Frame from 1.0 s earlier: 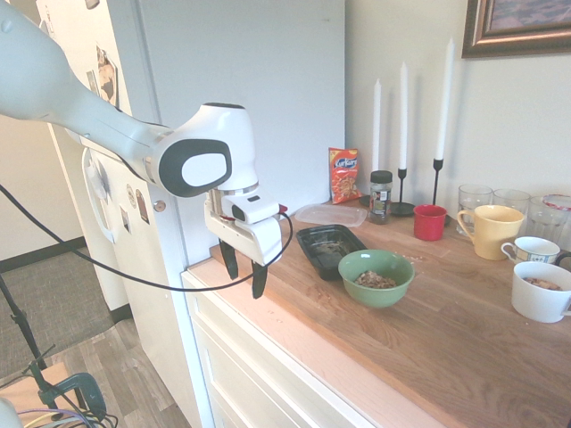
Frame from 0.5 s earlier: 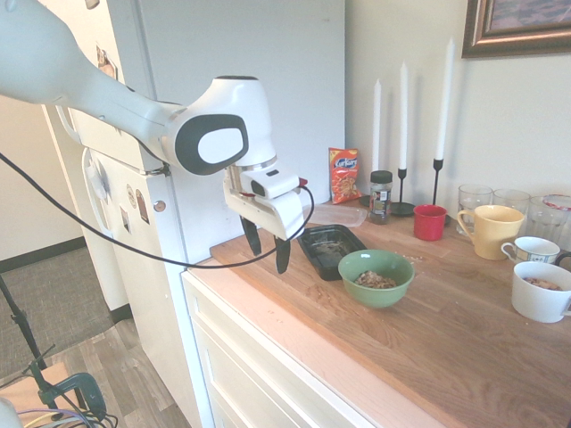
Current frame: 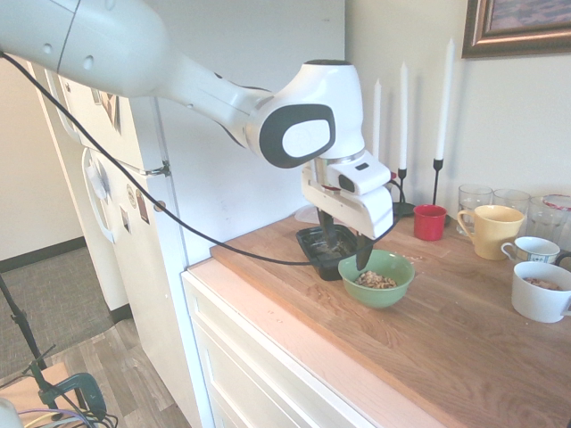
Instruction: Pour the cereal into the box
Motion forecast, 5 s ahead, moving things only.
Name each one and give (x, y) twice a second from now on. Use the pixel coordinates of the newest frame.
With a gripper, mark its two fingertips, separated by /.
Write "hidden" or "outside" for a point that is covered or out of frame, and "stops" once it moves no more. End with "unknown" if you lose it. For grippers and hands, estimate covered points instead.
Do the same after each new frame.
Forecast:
green bowl: (377, 278) (377, 278) (377, 278) (377, 279) (380, 281) (377, 274) (357, 243) (335, 233) (331, 228) (342, 217) (348, 211)
pile of cereal: (375, 283) (375, 283) (375, 283) (375, 283) (378, 284) (382, 284) hidden hidden hidden (332, 240) (331, 250)
gripper: (364, 266)/(337, 246) (414, 293)/(386, 268) (419, 314)/(393, 288) (412, 320)/(390, 297) (408, 315)/(396, 302) (406, 298)/(402, 293) (389, 263)/(387, 261) (356, 231)/(354, 230) (354, 226)/(352, 226) (358, 205)/(357, 206) (359, 192)/(358, 194)

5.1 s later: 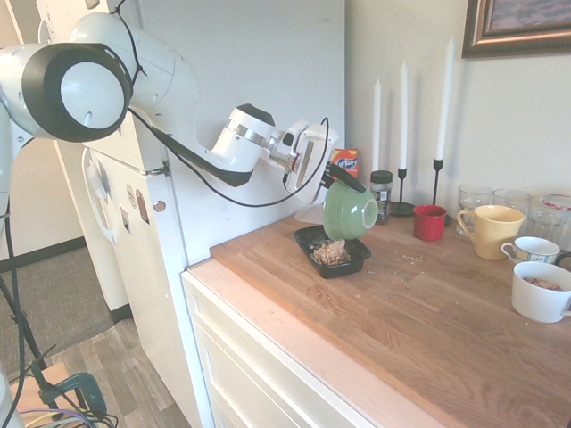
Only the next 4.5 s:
green bowl: (349, 210) (348, 205) (348, 197) (356, 201) (372, 230) (395, 259) (415, 276) (433, 289) (446, 298) (453, 302)
gripper: (360, 189)/(359, 191) (356, 178)/(355, 181) (357, 174)/(357, 176) (375, 188)/(373, 189) (397, 237)/(395, 236) (413, 278)/(411, 276) (443, 310)/(441, 307) (454, 316)/(452, 313) (479, 340)/(467, 330) (524, 325)/(486, 305)

